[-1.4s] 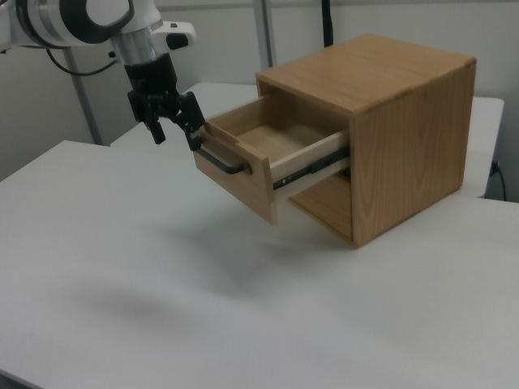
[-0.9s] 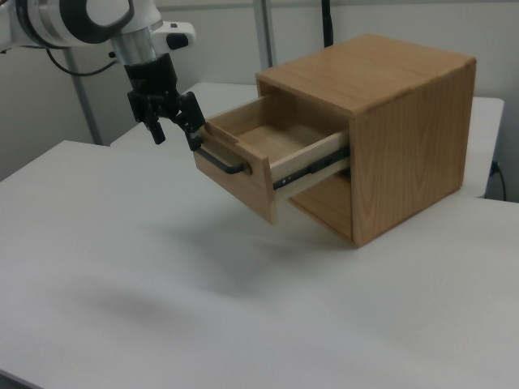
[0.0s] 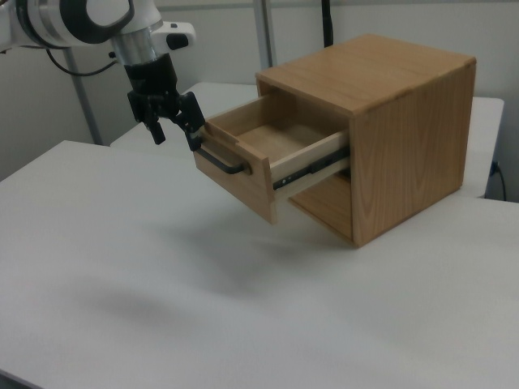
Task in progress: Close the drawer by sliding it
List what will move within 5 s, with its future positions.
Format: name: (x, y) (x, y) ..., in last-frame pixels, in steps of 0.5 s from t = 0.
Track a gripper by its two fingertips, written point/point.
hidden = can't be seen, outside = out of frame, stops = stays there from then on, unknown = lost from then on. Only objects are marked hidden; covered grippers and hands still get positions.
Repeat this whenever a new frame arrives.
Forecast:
wooden drawer with black handle: (271, 152) (271, 152) (272, 151) (275, 150) (284, 146) (305, 137) (325, 128) (331, 126) (337, 123) stops
gripper: (197, 149)/(164, 143) (192, 154)/(160, 146) (193, 169)/(167, 161) (197, 164)/(197, 164) (208, 151)/(207, 151) (235, 154)/(235, 154) (262, 140)/(262, 140) (283, 134)/(283, 134) (291, 132)/(290, 132) (289, 131)/(289, 131) (235, 135)/(235, 135)

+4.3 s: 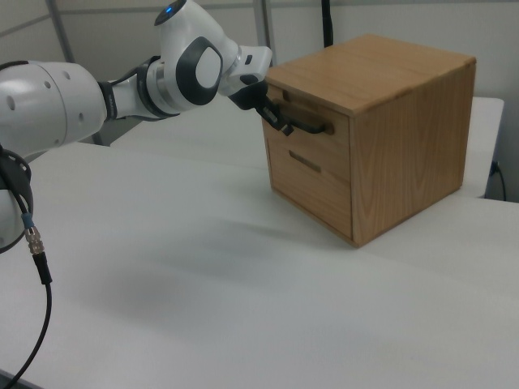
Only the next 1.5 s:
gripper: (291, 132)/(291, 132) (257, 130)/(256, 130) (189, 141)/(188, 141) (177, 157)/(163, 155)

